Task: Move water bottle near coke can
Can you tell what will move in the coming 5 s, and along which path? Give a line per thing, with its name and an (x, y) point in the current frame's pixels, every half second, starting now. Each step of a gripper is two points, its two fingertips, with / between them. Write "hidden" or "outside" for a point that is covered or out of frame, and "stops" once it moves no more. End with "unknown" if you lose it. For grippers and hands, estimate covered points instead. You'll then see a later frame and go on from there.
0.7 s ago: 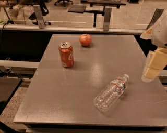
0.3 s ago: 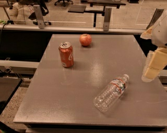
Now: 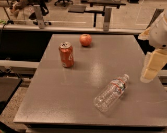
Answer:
clear plastic water bottle: (112, 93) (112, 93) (112, 93) (112, 93) (112, 93) (110, 87) (107, 80) (103, 73) (94, 63) (87, 61) (83, 61)
robot gripper with yellow fingers: (138, 38)/(144, 81) (127, 45)/(139, 86) (116, 53)/(135, 93) (108, 63)/(130, 99) (104, 72)/(127, 101) (105, 70)/(123, 93) (107, 68)/(119, 84) (104, 63)/(113, 76) (95, 54)/(103, 65) (88, 53)/(95, 63) (85, 53)/(91, 63)

